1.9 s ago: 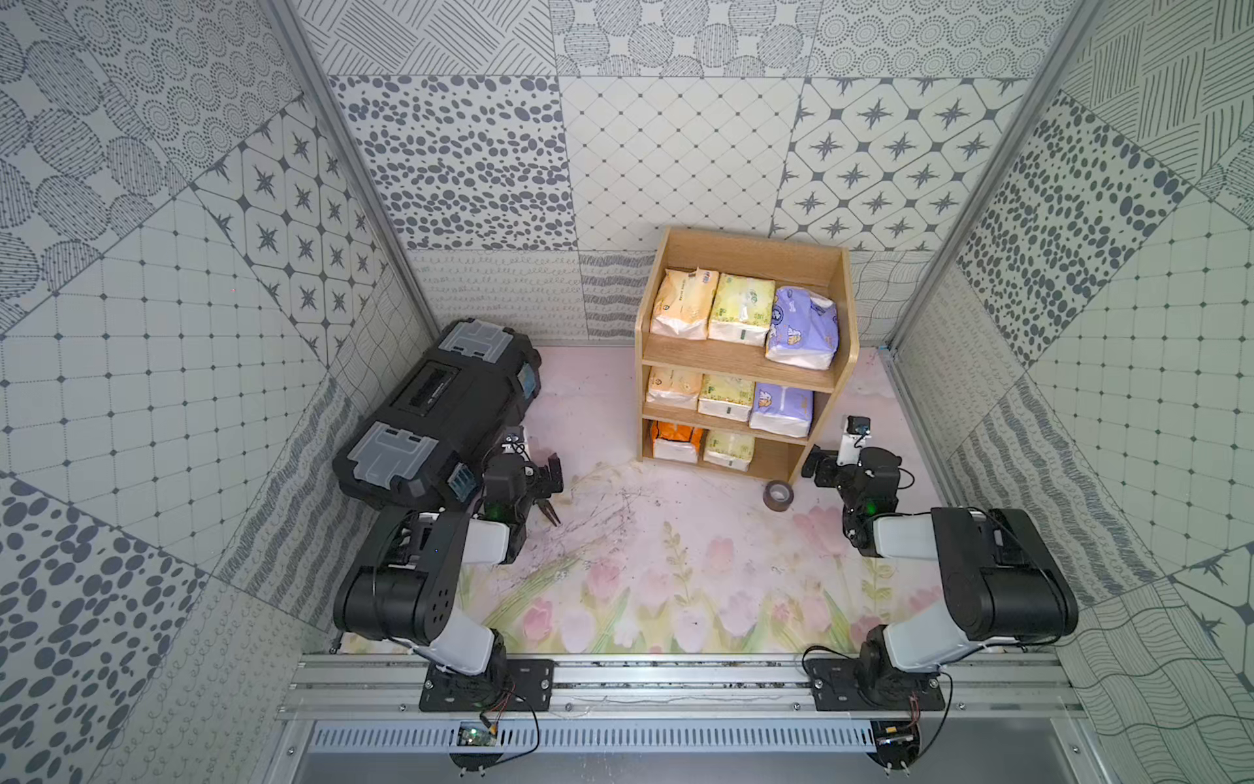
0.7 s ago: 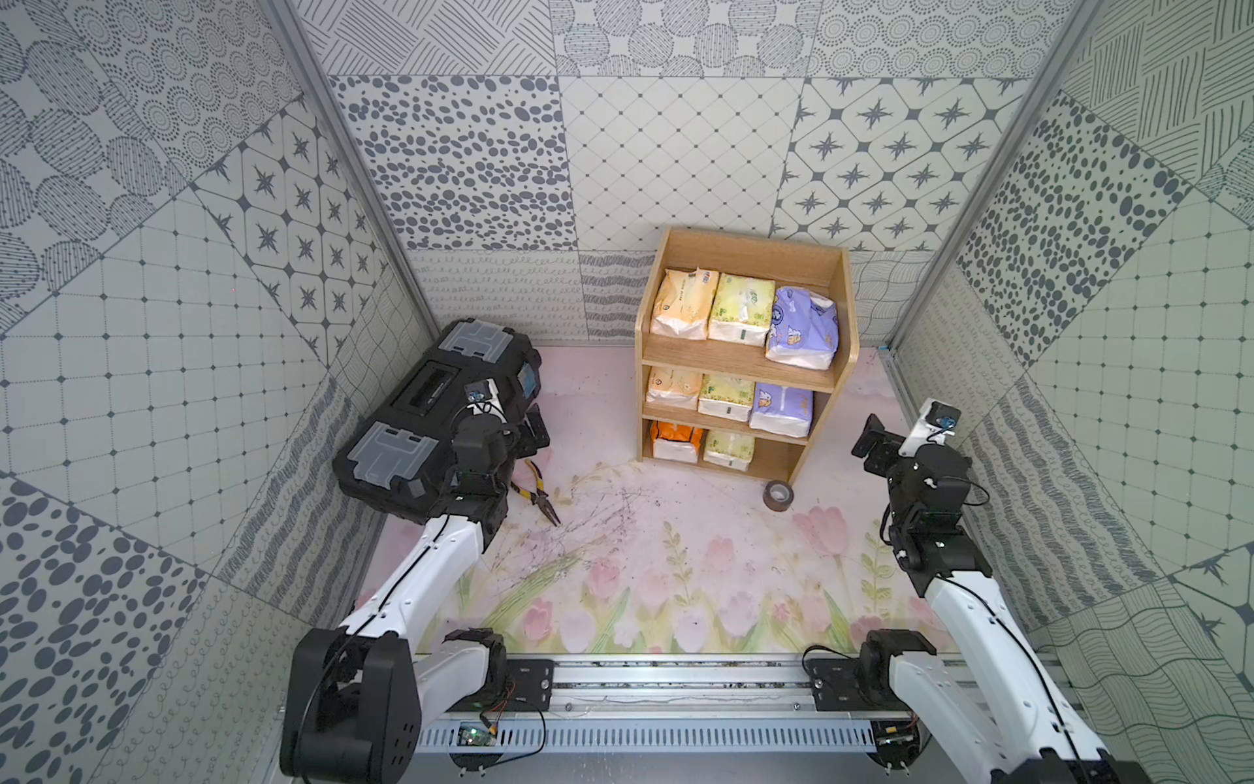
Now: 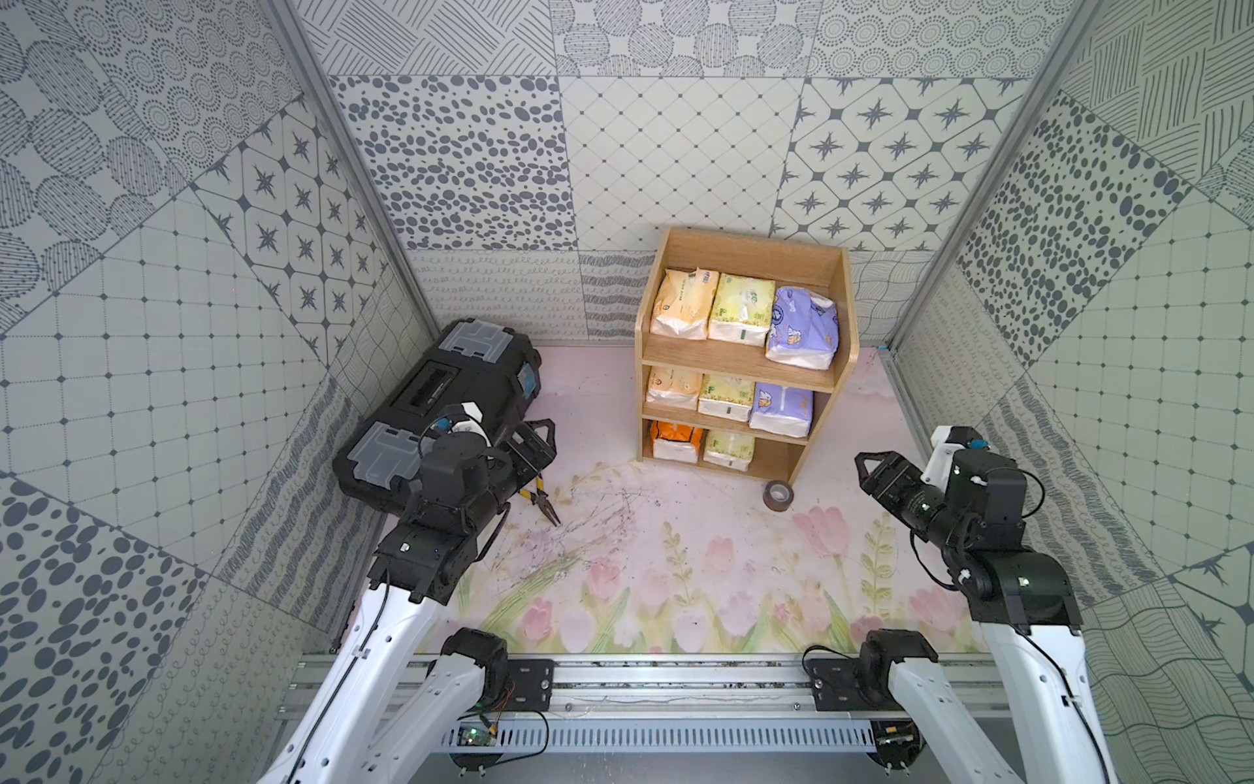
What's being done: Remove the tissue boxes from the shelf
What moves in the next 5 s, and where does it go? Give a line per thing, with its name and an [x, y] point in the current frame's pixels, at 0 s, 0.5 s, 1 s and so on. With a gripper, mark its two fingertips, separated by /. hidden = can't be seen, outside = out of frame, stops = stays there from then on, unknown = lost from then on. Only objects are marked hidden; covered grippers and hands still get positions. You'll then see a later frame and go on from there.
purple tissue pack: [801, 327] [801, 327] [801, 327] [801, 327] [803, 327] [803, 323] [796, 341] [788, 359] [780, 377] [776, 388] [752, 432]
robot's left gripper: [518, 450]/[552, 423] [622, 408]/[648, 385] [753, 352]/[778, 334] [766, 352]/[794, 340] [764, 355]/[780, 348] [775, 349]/[775, 349] [762, 360]/[762, 360] [749, 390]/[749, 389] [747, 407]/[748, 407] [720, 423]/[739, 410] [615, 448]/[640, 427]
robot's right gripper: [858, 458]/[883, 480] [847, 466]/[872, 489] [852, 460]/[876, 485] [860, 458]/[883, 483] [865, 464]/[887, 488] [863, 467]/[884, 490] [861, 433]/[877, 465] [837, 383]/[845, 418] [796, 381]/[804, 406] [795, 391]/[796, 396] [771, 437]/[772, 440]

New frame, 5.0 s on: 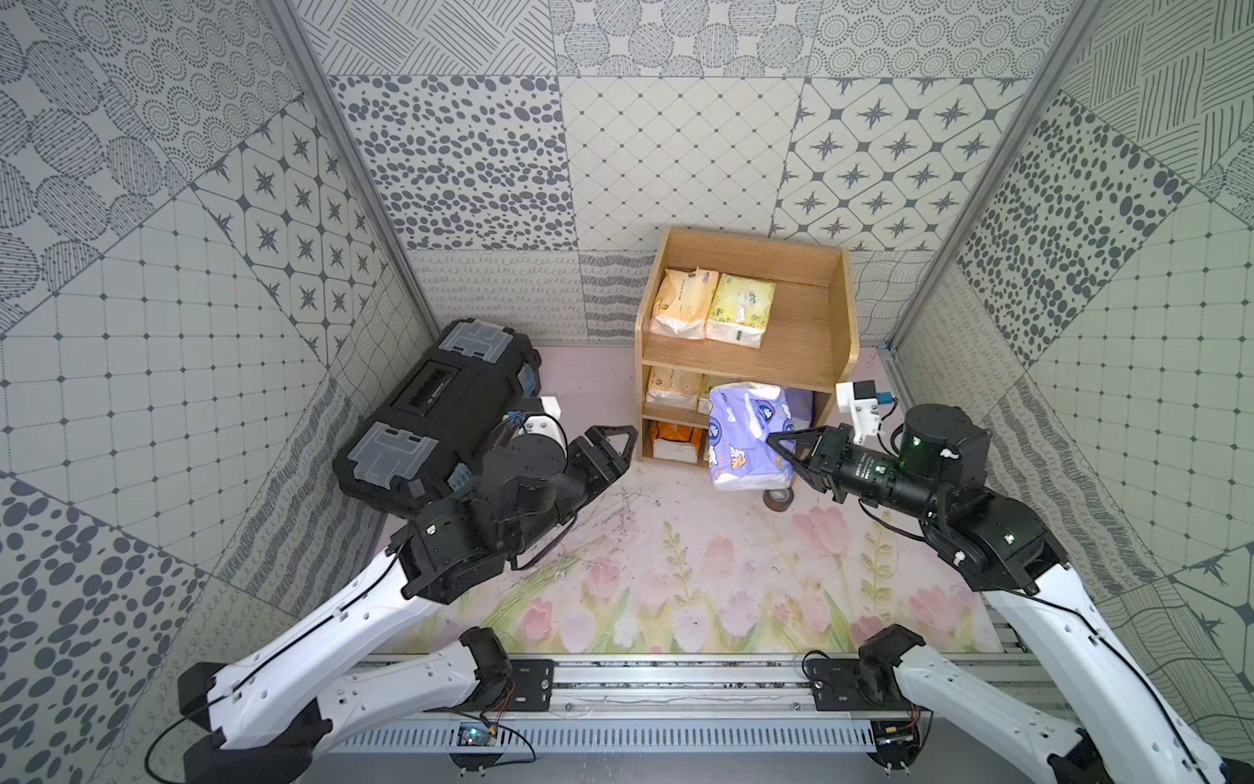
purple tissue pack: [750, 435] [676, 535] [647, 570] [641, 572] [661, 569] stops
robot's left gripper: [608, 452]/[632, 431] [526, 502]/[552, 478] [523, 538]/[552, 517] [540, 544]/[569, 526] [551, 542]/[581, 526] [582, 512]/[610, 500] [668, 388]/[695, 380] [715, 299]/[746, 299] [730, 304]/[757, 310] [725, 316]/[756, 323] [750, 326]/[781, 333]
robot's right gripper: [767, 442]/[769, 445] [693, 533]/[697, 534] [662, 568]/[666, 568] [655, 568]/[660, 568] [677, 565]/[691, 567] [708, 537]/[733, 540] [726, 519]/[751, 517] [732, 514]/[757, 513] [739, 513]/[763, 512] [744, 513]/[768, 512] [750, 516]/[774, 516]

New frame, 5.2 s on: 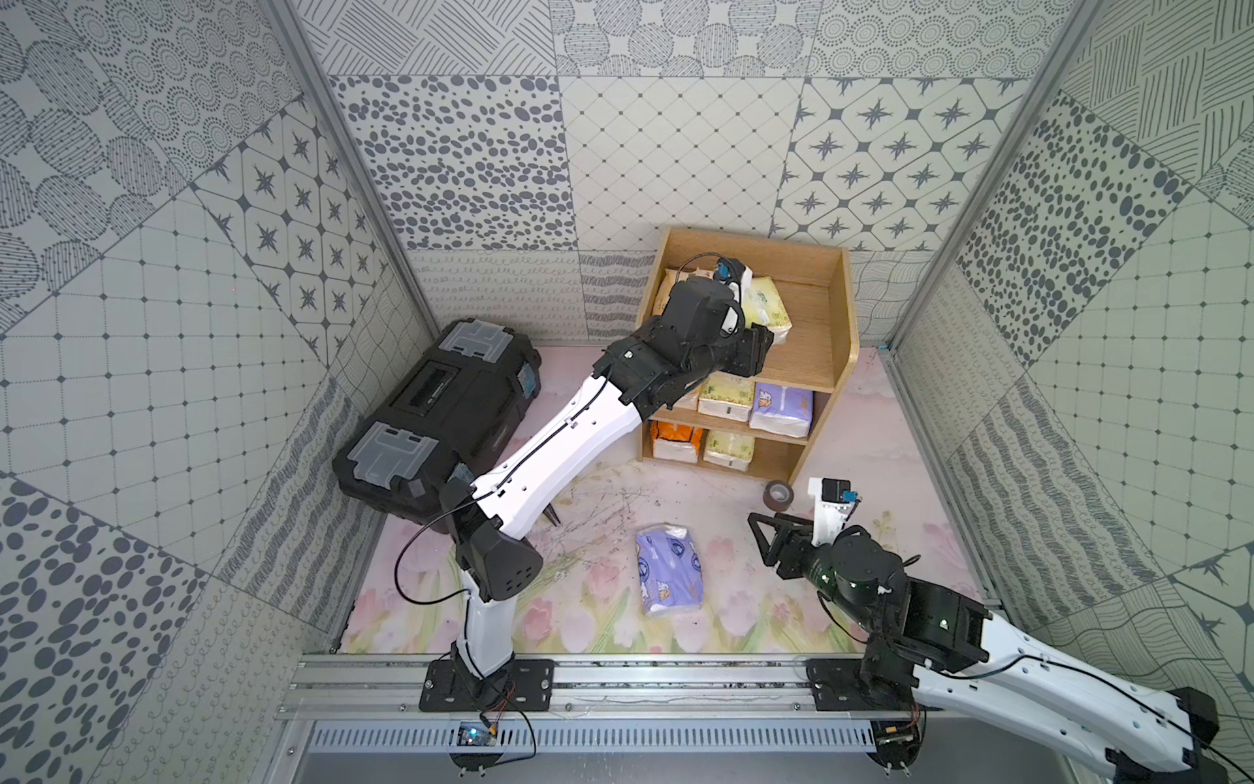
yellow tissue pack: [756, 312] [756, 312] [758, 304] [756, 296] [749, 311] [739, 332] [736, 347] [733, 359] [731, 369] [733, 379] [726, 451]
robot's left gripper: [738, 329]/[771, 336] [719, 333]/[746, 336] [721, 327]/[747, 326] [736, 318]/[737, 318] [733, 315]/[733, 315] [712, 349]/[712, 349] [709, 369]/[709, 369] [706, 380]/[706, 380] [705, 396]/[705, 396] [684, 406]/[707, 409] [613, 448]/[636, 443]
robot's right gripper: [751, 516]/[775, 516] [751, 516]/[775, 516] [751, 516]/[775, 516] [751, 516]/[775, 516] [751, 507]/[777, 507] [766, 435]/[791, 444] [756, 378]/[773, 399] [756, 361]/[768, 387] [742, 373]/[750, 391] [747, 385]/[750, 393] [755, 449]/[761, 453]

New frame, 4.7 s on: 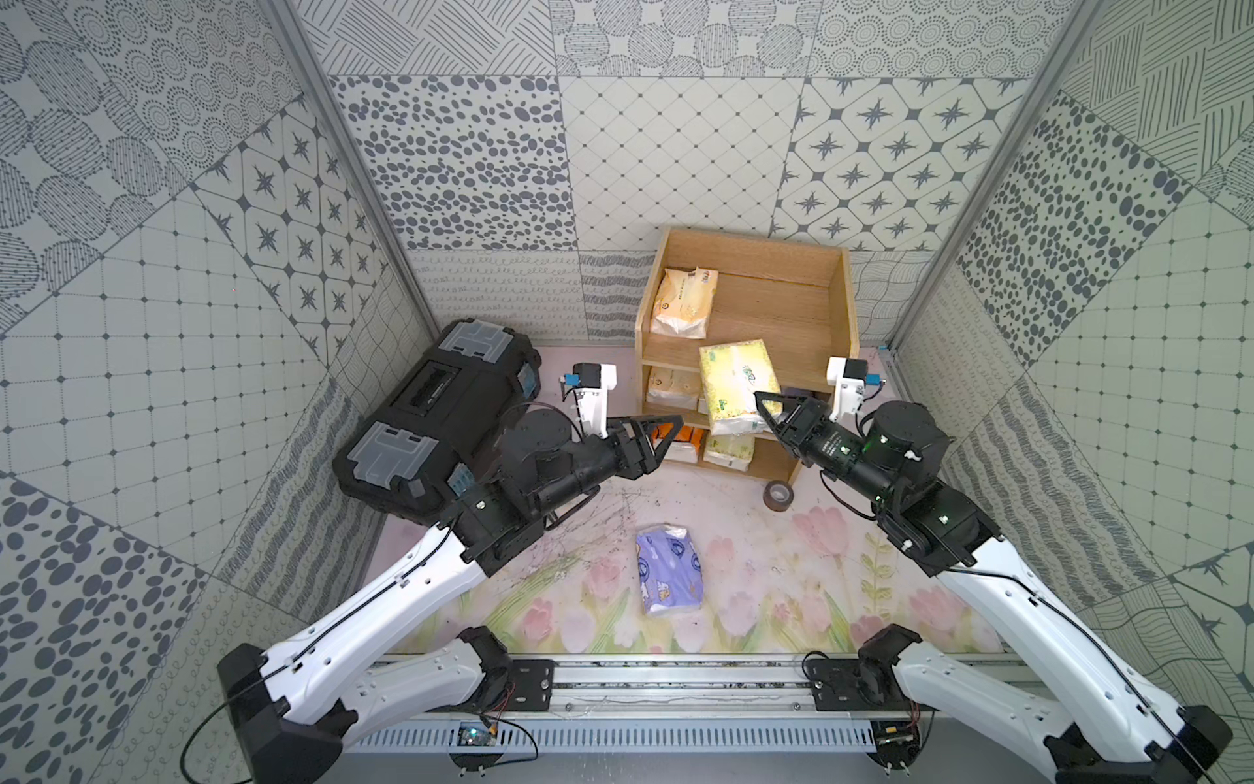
yellow tissue pack: [739, 386] [715, 508] [741, 549] [736, 557] [731, 563] [705, 568] stops
robot's left gripper: [653, 417]/[678, 419] [596, 485]/[618, 475] [585, 536]/[608, 522] [590, 542]/[613, 527] [600, 544]/[623, 529] [605, 541]/[628, 527] [601, 530]/[622, 515] [599, 518]/[618, 503] [601, 512]/[620, 497] [601, 509]/[619, 494] [597, 498]/[611, 483]
robot's right gripper: [755, 398]/[759, 405] [734, 515]/[743, 517] [751, 554]/[762, 558] [751, 544]/[786, 557] [735, 557]/[760, 563] [711, 574]/[730, 576] [718, 521]/[740, 521] [711, 402]/[740, 403] [708, 331]/[737, 341] [694, 304]/[717, 313] [704, 312]/[705, 312]

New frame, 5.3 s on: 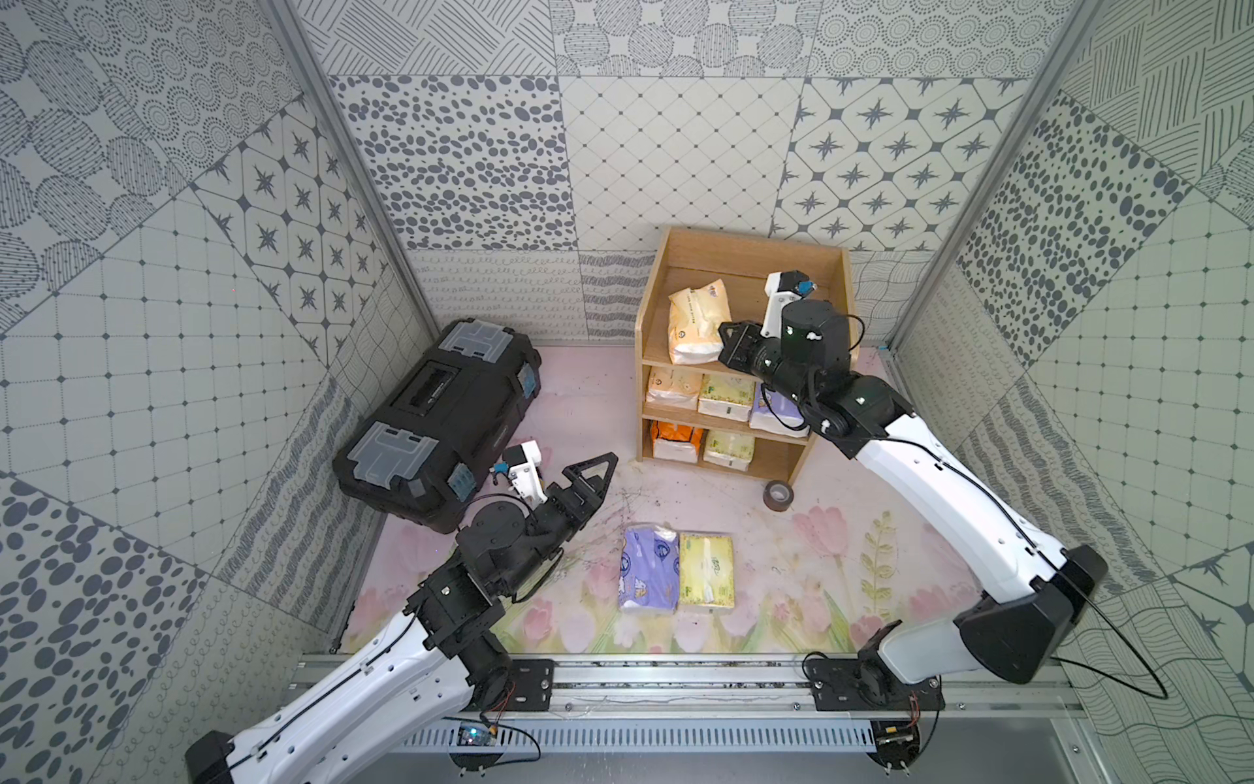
light orange tissue pack: [699, 321] [730, 352] [732, 367] [721, 389] [699, 438] [684, 498] [674, 508] [646, 521] [594, 554] [576, 569] [586, 570]
robot's left gripper: [599, 474]/[615, 454] [671, 412]/[687, 392] [720, 387]/[726, 376] [714, 390]/[716, 387] [683, 452]/[685, 451] [672, 499]/[674, 499] [651, 508]/[657, 510] [577, 509]/[595, 499] [523, 551]/[554, 528] [516, 570]/[549, 545] [538, 580]/[569, 562]
robot's right gripper: [725, 328]/[726, 328] [755, 362]/[755, 362] [761, 381]/[761, 382] [754, 392]/[770, 399] [721, 464]/[741, 468] [694, 486]/[705, 487] [678, 491]/[682, 492] [652, 512]/[658, 513] [590, 541]/[598, 541] [575, 552]/[607, 551] [624, 532]/[657, 526]

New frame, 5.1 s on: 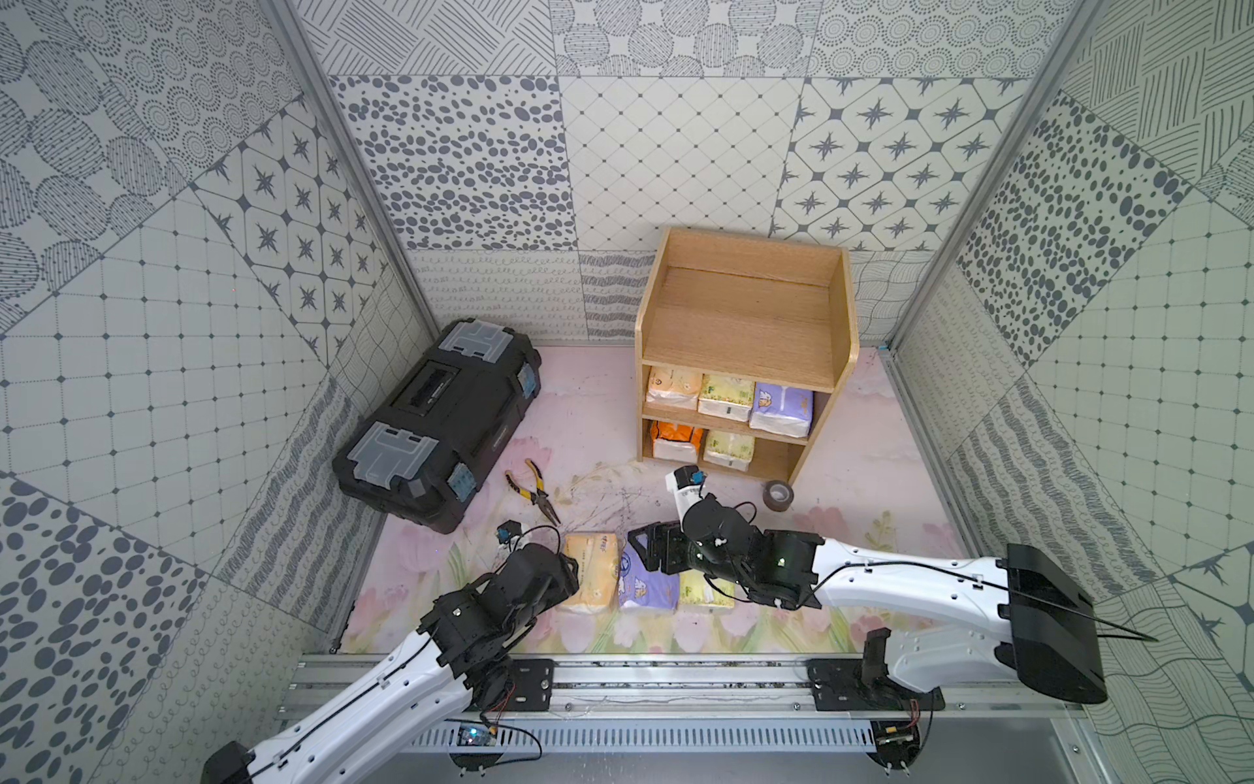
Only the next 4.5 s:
purple tissue pack: [649, 568] [662, 568] [680, 566] stops
yellow tissue pack: [705, 568] [719, 570] [737, 572] stops
light orange tissue pack: [588, 570] [606, 568] [625, 564] stops
robot's left gripper: [548, 578]/[575, 564] [580, 571]/[595, 565] [596, 567]/[622, 557] [578, 533]/[602, 520] [622, 473]/[639, 460] [671, 418]/[684, 403] [678, 403]/[685, 389] [668, 400]/[675, 384] [670, 402]/[673, 395] [670, 399]/[670, 399]
robot's right gripper: [631, 535]/[663, 529] [659, 535]/[691, 531] [686, 501]/[713, 508] [722, 449]/[742, 468] [752, 466]/[769, 483] [756, 482]/[773, 496] stops

